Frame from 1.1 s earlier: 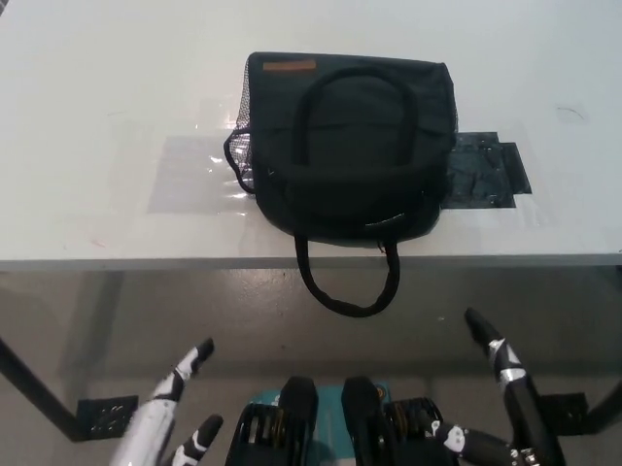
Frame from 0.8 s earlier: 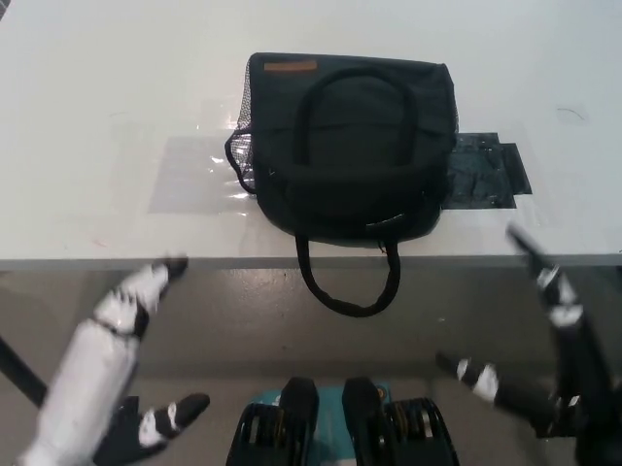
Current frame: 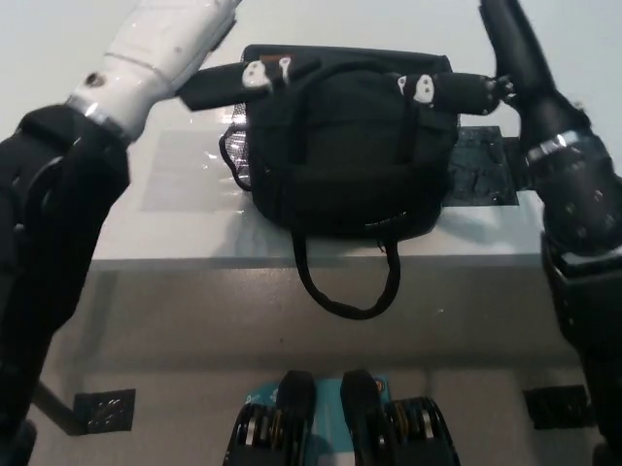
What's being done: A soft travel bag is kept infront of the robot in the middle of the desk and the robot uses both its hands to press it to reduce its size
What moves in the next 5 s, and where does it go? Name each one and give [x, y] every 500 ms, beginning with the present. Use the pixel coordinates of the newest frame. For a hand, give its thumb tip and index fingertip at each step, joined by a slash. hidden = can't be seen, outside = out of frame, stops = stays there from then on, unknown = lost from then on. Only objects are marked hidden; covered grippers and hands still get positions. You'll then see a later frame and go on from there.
black soft travel bag: [348, 152] [348, 152] [348, 152] [348, 152] [348, 152] [354, 173] [351, 182] [349, 191] [349, 187] [349, 175] [351, 170]
left robot hand: [318, 63]/[277, 0] [363, 16]/[330, 0] [404, 34]/[374, 0] [388, 45]/[345, 0] [333, 85]/[282, 42] [328, 169]/[290, 125] [326, 183]/[289, 139] [325, 195]/[288, 150] [317, 179]/[279, 135] [305, 148]/[264, 107] [280, 100]/[255, 64]
right robot hand: [383, 81]/[457, 0] [366, 76]/[413, 0] [365, 93]/[401, 0] [363, 98]/[397, 0] [365, 116]/[403, 20] [374, 157]/[414, 77] [368, 179]/[411, 108] [364, 191]/[406, 125] [366, 177]/[410, 112] [370, 149]/[417, 83] [438, 102]/[494, 7]

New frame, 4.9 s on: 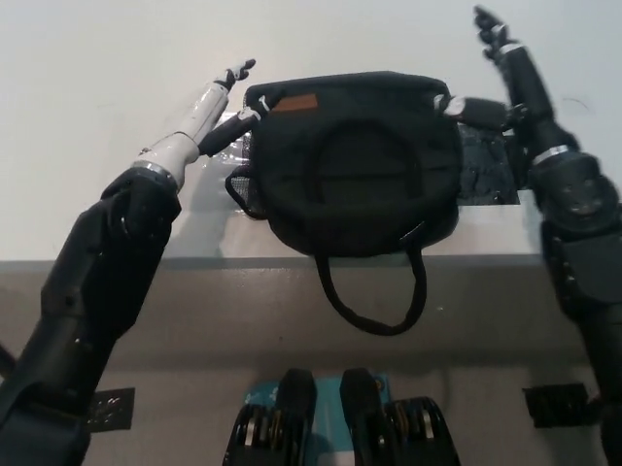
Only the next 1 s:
left robot hand: [281, 95]/[254, 61] [274, 120]/[260, 75] [240, 305]/[242, 238]
right robot hand: [426, 99]/[476, 9] [487, 112]/[564, 1] [485, 302]/[562, 179]

